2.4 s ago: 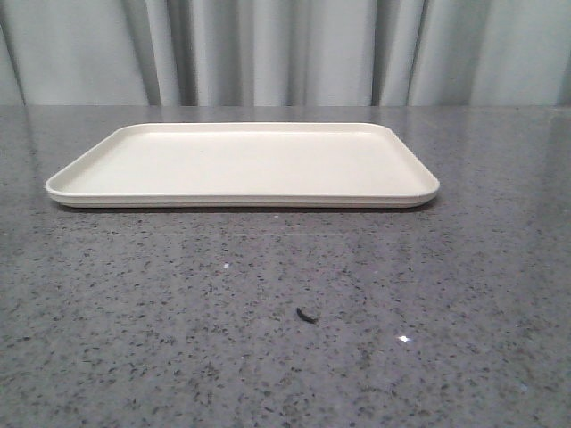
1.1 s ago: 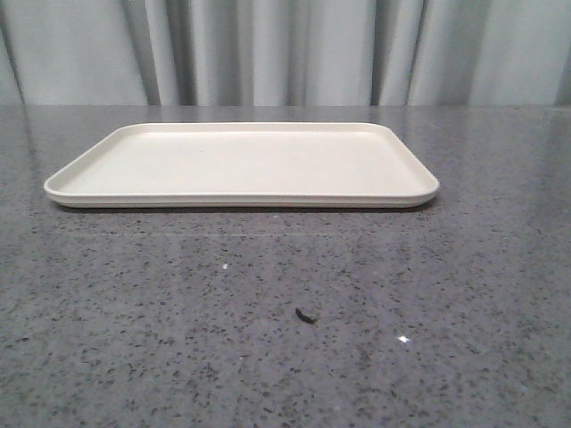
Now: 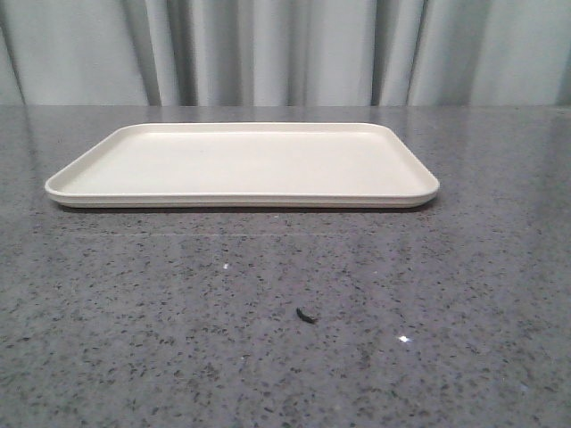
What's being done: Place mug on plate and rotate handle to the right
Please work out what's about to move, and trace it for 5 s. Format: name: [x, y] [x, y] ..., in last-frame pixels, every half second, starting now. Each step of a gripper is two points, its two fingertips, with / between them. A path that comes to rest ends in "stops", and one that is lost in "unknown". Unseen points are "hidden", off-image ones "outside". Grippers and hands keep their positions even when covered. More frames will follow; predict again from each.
white smiley mug with black handle: hidden hidden [2, 13] [108, 29] [216, 58] [226, 115] [230, 124] [231, 127] stops
left gripper: outside outside outside outside [183, 38]/[172, 42] [193, 95]/[181, 99] [200, 99]/[186, 103] [217, 74]/[195, 80] [234, 49]/[205, 57] outside outside

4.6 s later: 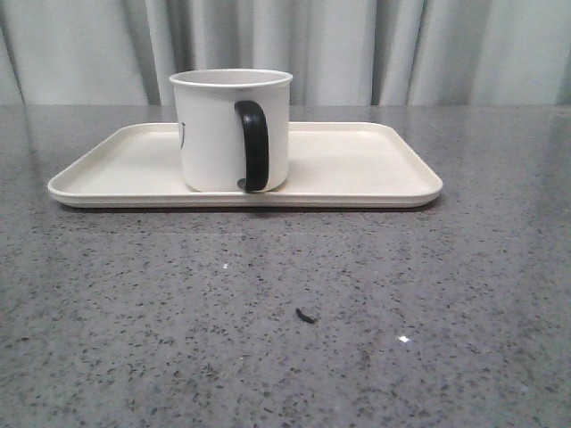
white smiley mug with black handle: [233, 130] [233, 130] [233, 130] [233, 130] [233, 130] [234, 130] [234, 130] [246, 104] [264, 61] [268, 46] [261, 49]
right gripper: outside outside outside outside [268, 21]/[310, 18] [265, 58]/[303, 56] [262, 95]/[296, 94] [266, 83]/[292, 82] [274, 38]/[289, 37] [271, 22]/[281, 22] [262, 25]/[271, 26]

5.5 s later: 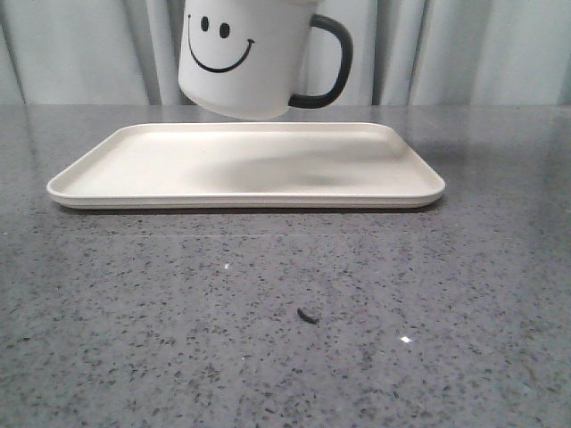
white smiley mug with black handle: [255, 53] [253, 89] [260, 106] [266, 116] [269, 126] [269, 126] [266, 128] [256, 131] stops
right gripper: [252, 29]/[260, 29] [248, 66]/[257, 67] [252, 83]/[261, 84] [255, 93]/[264, 94] [259, 104]/[268, 105] [259, 105]/[268, 106] [257, 106]/[266, 107] [242, 107]/[253, 107] [233, 106]/[245, 106] [233, 95]/[246, 95] [232, 67]/[244, 68]

